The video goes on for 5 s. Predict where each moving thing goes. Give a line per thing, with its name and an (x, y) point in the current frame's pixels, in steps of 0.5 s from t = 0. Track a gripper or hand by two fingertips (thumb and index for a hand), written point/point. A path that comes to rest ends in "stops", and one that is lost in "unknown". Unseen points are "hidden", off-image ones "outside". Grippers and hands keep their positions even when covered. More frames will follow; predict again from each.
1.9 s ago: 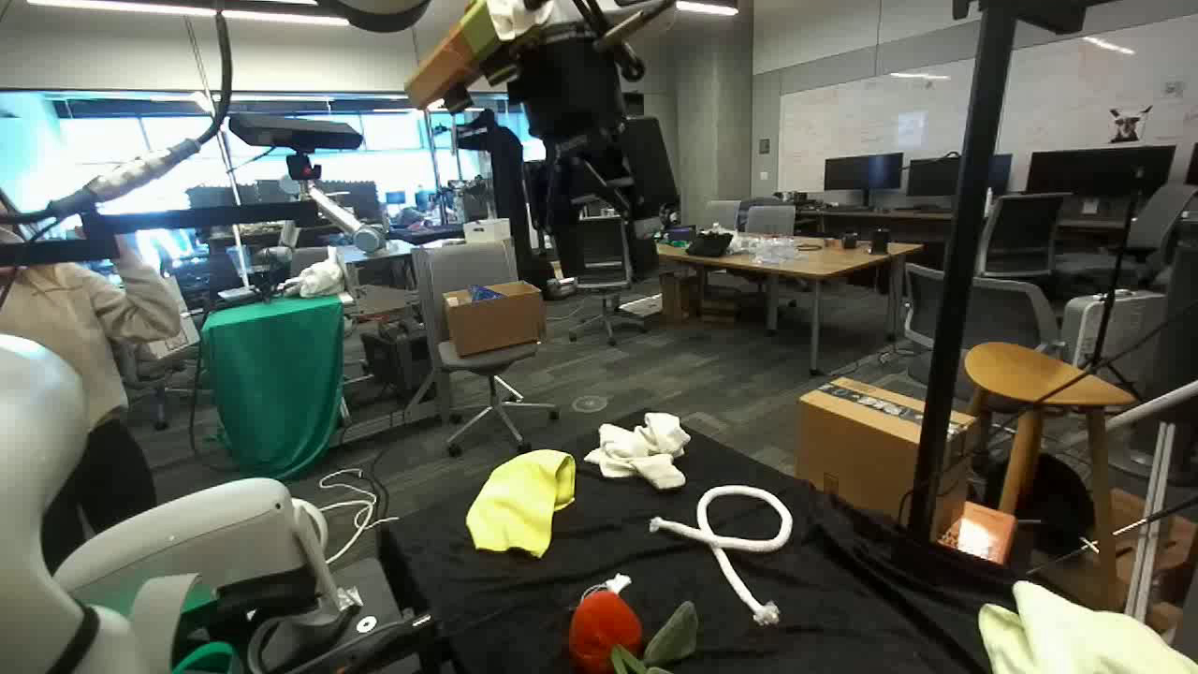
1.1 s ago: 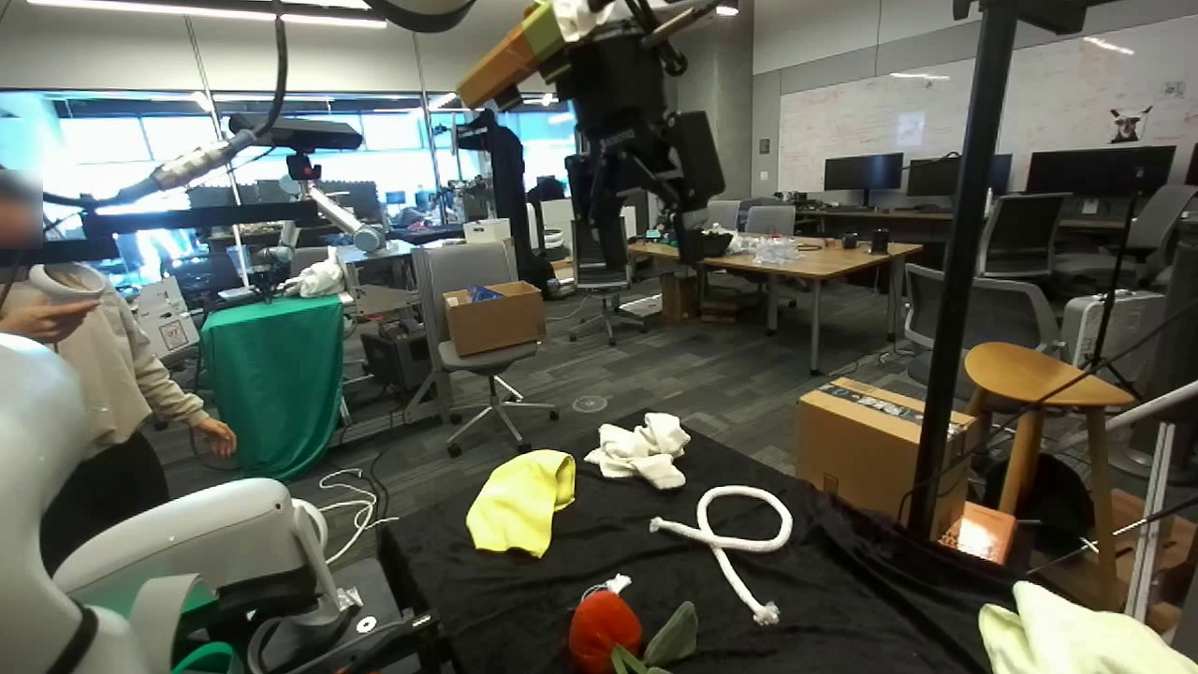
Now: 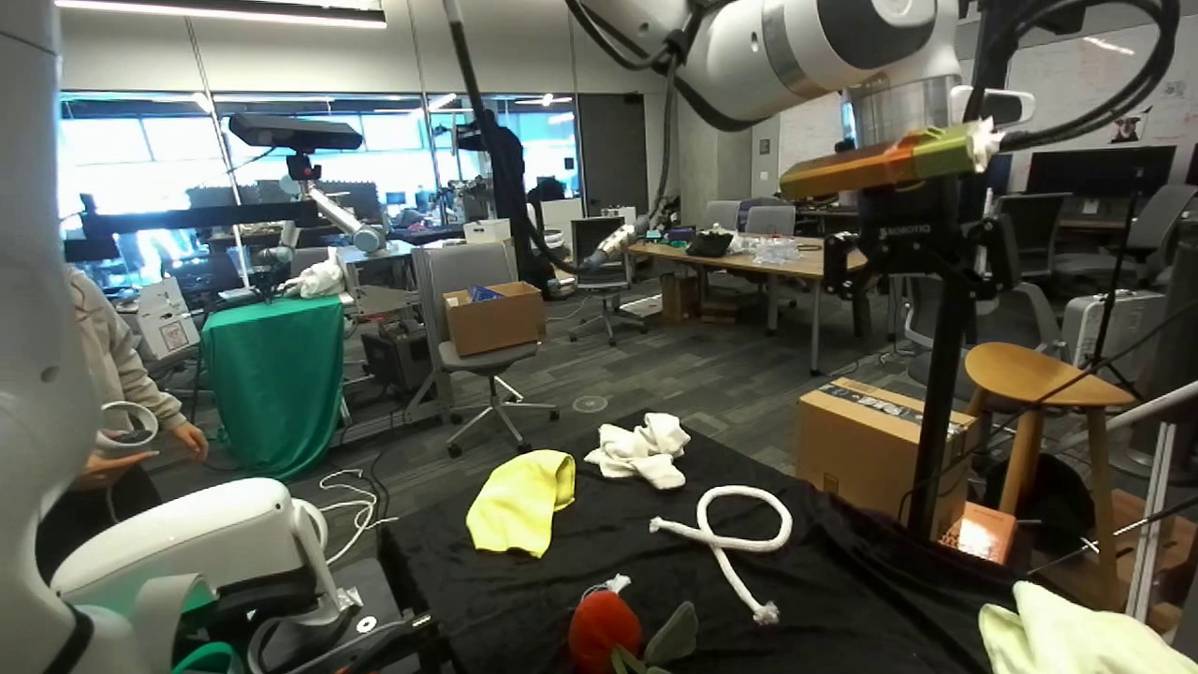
hand on the left: (116, 449)/(157, 451) (74, 483)/(101, 486) (49, 525)/(79, 531) (34, 547)/(56, 553) (26, 560)/(43, 565) outside outside outside outside outside outside
gripper: (978, 341)/(873, 337) (1016, 428)/(911, 405) (1053, 493)/(941, 458) (1089, 544)/(980, 497) (1147, 590)/(1038, 535) (1113, 641)/(1018, 580) outside/(1014, 624) outside/(1019, 659) outside/(1024, 672) outside (1101, 639)/(1094, 634)

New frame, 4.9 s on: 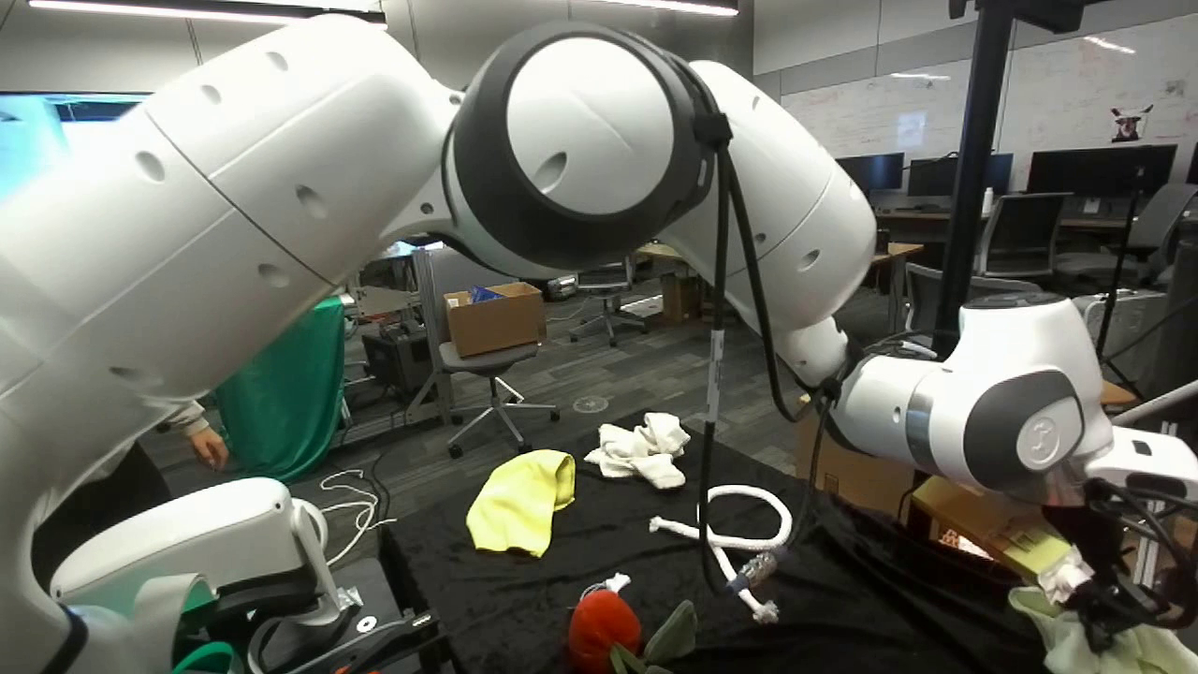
pale green towel: (1101, 653) (1103, 601) (1033, 550) (868, 438) (764, 401) (696, 400) (715, 469) (730, 524) stops
hand on the left: outside outside outside (90, 311)/(129, 318) (129, 333)/(166, 339) (168, 355)/(203, 359) (168, 351)/(207, 355) (175, 347)/(216, 349) (212, 358)/(252, 359) (242, 382)/(279, 382) (244, 392)/(280, 392)
hand on the right: (215, 446)/(223, 466) (221, 453)/(230, 472) (223, 457)/(230, 476) (220, 454)/(226, 474) (219, 448)/(225, 469) (219, 444)/(224, 464) (217, 444)/(222, 464) (212, 444)/(218, 464) (197, 445)/(202, 464) (182, 450)/(185, 468) (183, 452)/(184, 469)
gripper: (1100, 651)/(1092, 646) (1088, 565)/(1082, 562) (1034, 485)/(1027, 483) (876, 366)/(870, 367) (736, 314)/(732, 315) (702, 336)/(698, 337) (730, 351)/(719, 354) (757, 338)/(711, 349) (716, 326)/(661, 344) (693, 348)/(643, 361) (676, 379)/(628, 385)

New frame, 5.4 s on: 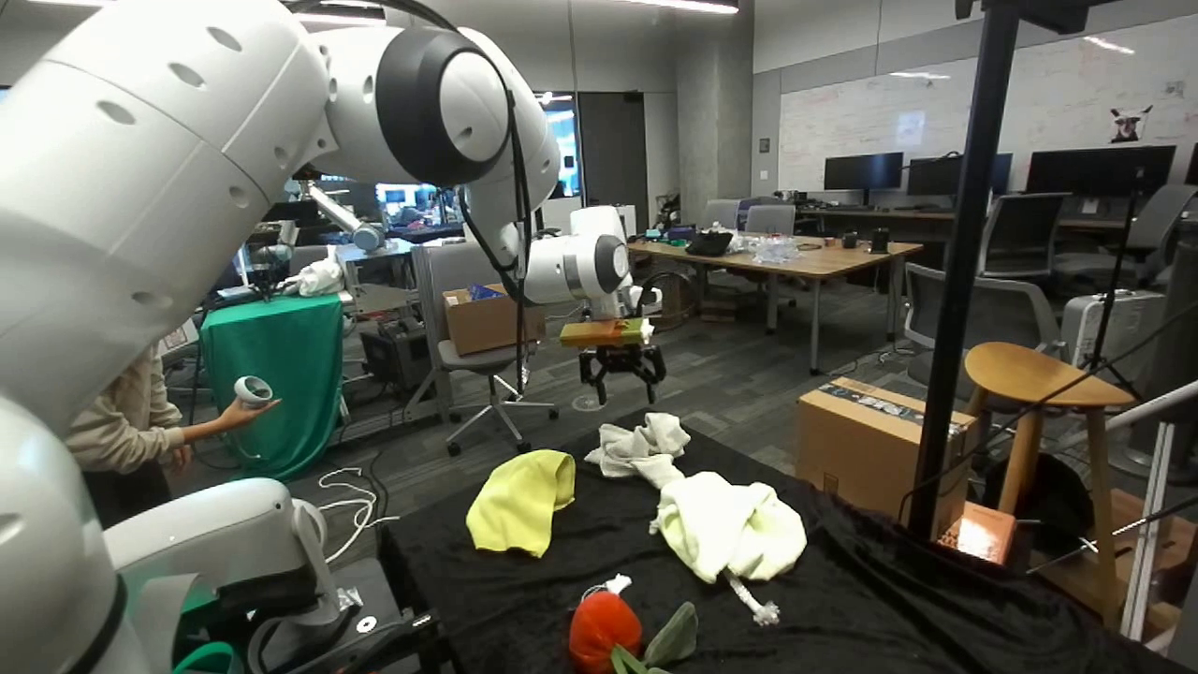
white towel: (640, 449) (640, 449) (640, 450) (640, 451) (639, 450) (650, 432) (668, 404) (687, 376) (698, 414) (708, 468) (717, 522)
hand on the left: (245, 401)/(281, 401) (253, 412)/(288, 412) (251, 425)/(283, 428) (247, 425)/(273, 433) (247, 424)/(270, 434) (225, 399)/(250, 408) (188, 359)/(217, 365) (151, 319)/(184, 321) (124, 339)/(153, 343) (98, 375)/(121, 380) (73, 410)/(90, 417)
hand on the right: (183, 453)/(183, 470) (183, 455)/(182, 470) outside outside outside outside outside (217, 447)/(223, 468) stops
gripper: (652, 400)/(606, 402) (640, 409)/(596, 409) (652, 425)/(609, 425) (659, 437)/(619, 437) (651, 438)/(636, 438) (644, 443)/(641, 443) (656, 396)/(653, 396) (682, 319)/(680, 320) (703, 291)/(700, 292) (723, 314)/(699, 319) (778, 356)/(718, 359)

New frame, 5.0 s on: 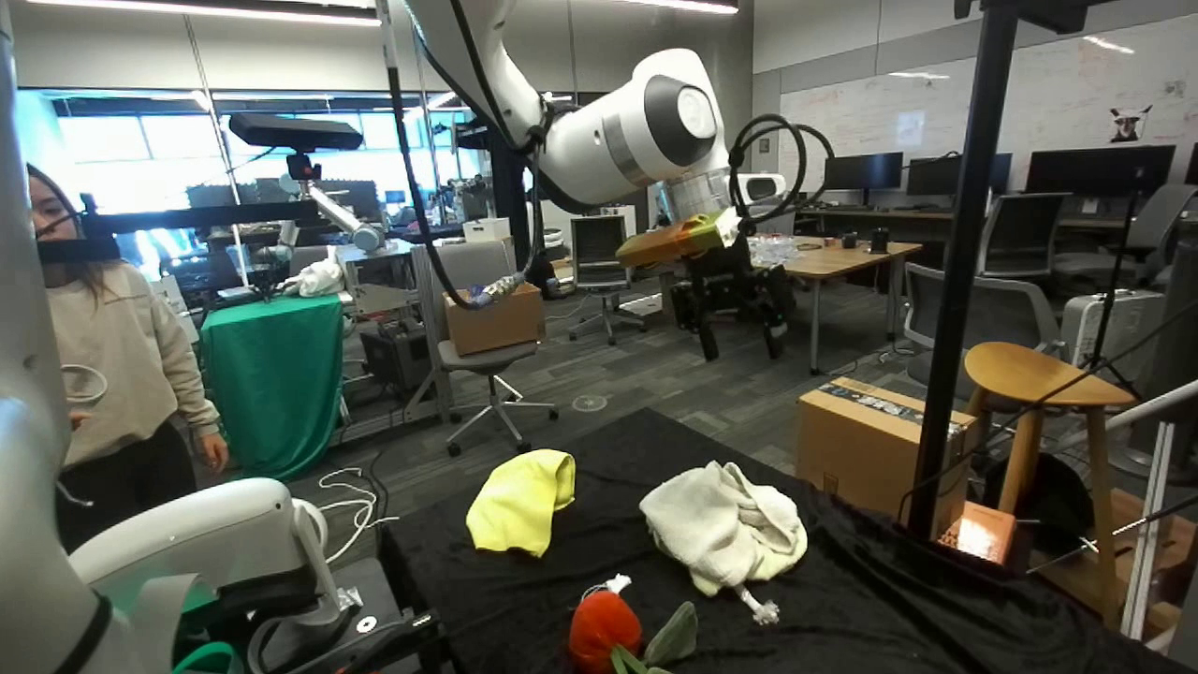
pink cloth with orange print: hidden hidden hidden hidden hidden hidden hidden hidden hidden (878, 640) (877, 596)
gripper: (778, 356)/(718, 359) (864, 489)/(793, 465) (852, 641)/(792, 583) outside outside outside outside outside outside (879, 672)/(875, 666) (872, 482)/(866, 478)

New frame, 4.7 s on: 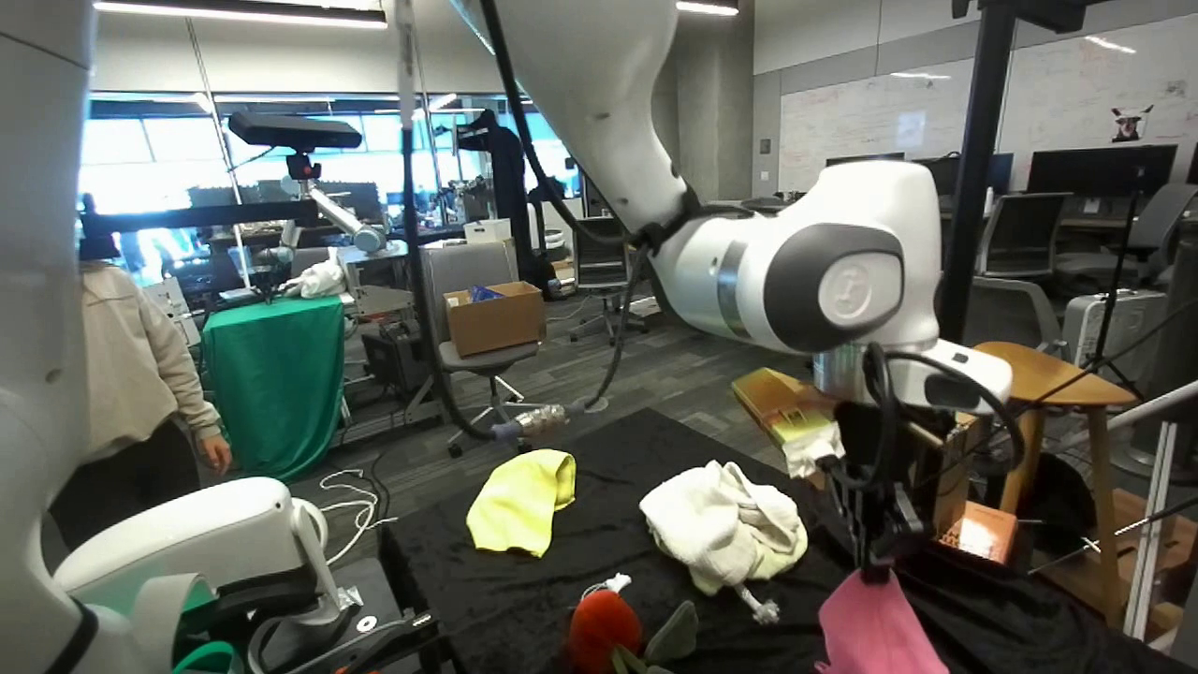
pink cloth with orange print: (878, 640) (876, 558) (798, 467) (732, 404) (712, 433) (712, 474) (730, 500) stops
hand on the left: outside (52, 315)/(84, 305) (93, 289)/(120, 281) (140, 287)/(166, 279) (174, 329)/(204, 322) (166, 351)/(198, 348) (134, 364)/(176, 366) (101, 384)/(144, 397) (69, 412)/(92, 421) outside outside
hand on the right: (219, 453)/(225, 474) (217, 455)/(225, 475) (217, 455)/(225, 476) (216, 455)/(223, 475) (213, 455)/(219, 474) (213, 457)/(219, 476) (213, 457)/(221, 477) (213, 457)/(221, 477) (202, 455)/(206, 477) (136, 475)/(146, 494) (131, 470)/(144, 485)
gripper: (876, 586)/(872, 580) (857, 387)/(852, 385) (788, 260)/(784, 260) (730, 199)/(726, 200) (722, 217)/(718, 218) (758, 292)/(750, 294) (783, 321)/(747, 326) (727, 395)/(675, 392) (697, 457)/(644, 447) (666, 547)/(615, 522) (646, 608)/(600, 569)

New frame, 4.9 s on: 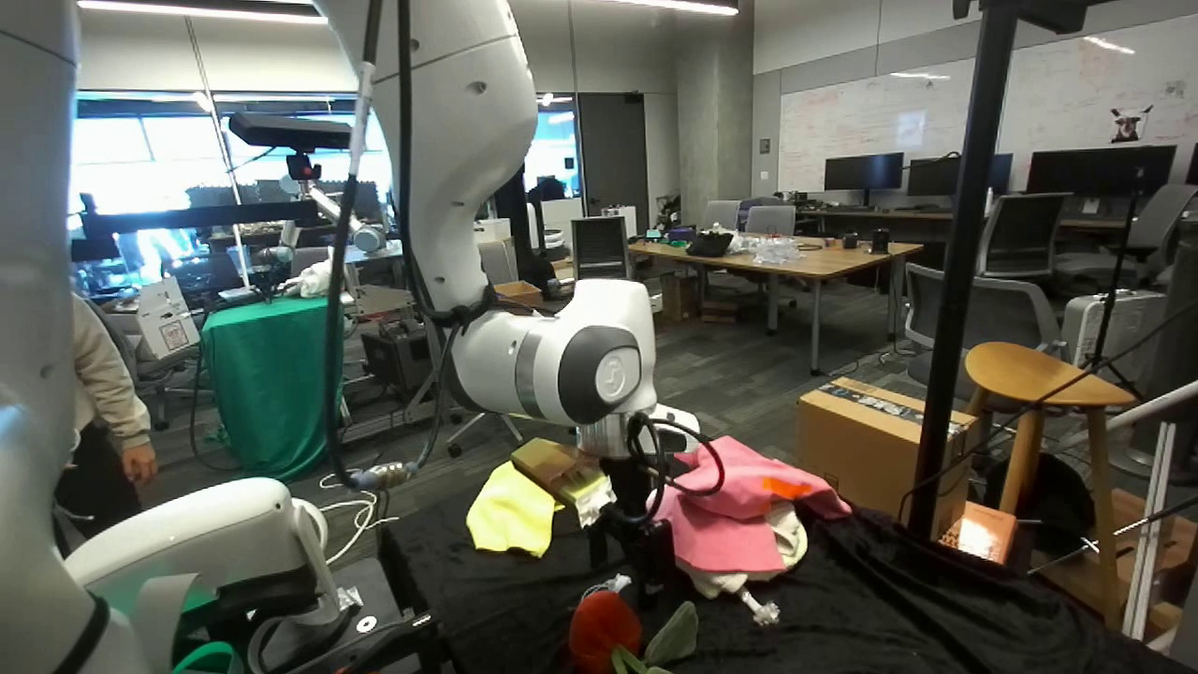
red plush vegetable with green leaves: (625, 638) (623, 638) (624, 642) (624, 647) (622, 647) (627, 636) (637, 595) (648, 555) (658, 542) (677, 570) (693, 588)
hand on the left: outside outside outside outside outside outside outside (103, 406)/(138, 410) (114, 430)/(148, 434) (110, 450)/(142, 458) (103, 457)/(135, 466)
gripper: (648, 603)/(601, 566) (628, 619)/(588, 576) (635, 646)/(596, 599) (638, 655)/(596, 609) (615, 648)/(589, 623) (609, 628)/(602, 623) (618, 577)/(614, 573) (628, 523)/(624, 520) (640, 507)/(636, 504) (658, 538)/(655, 536) (679, 560)/(677, 557)

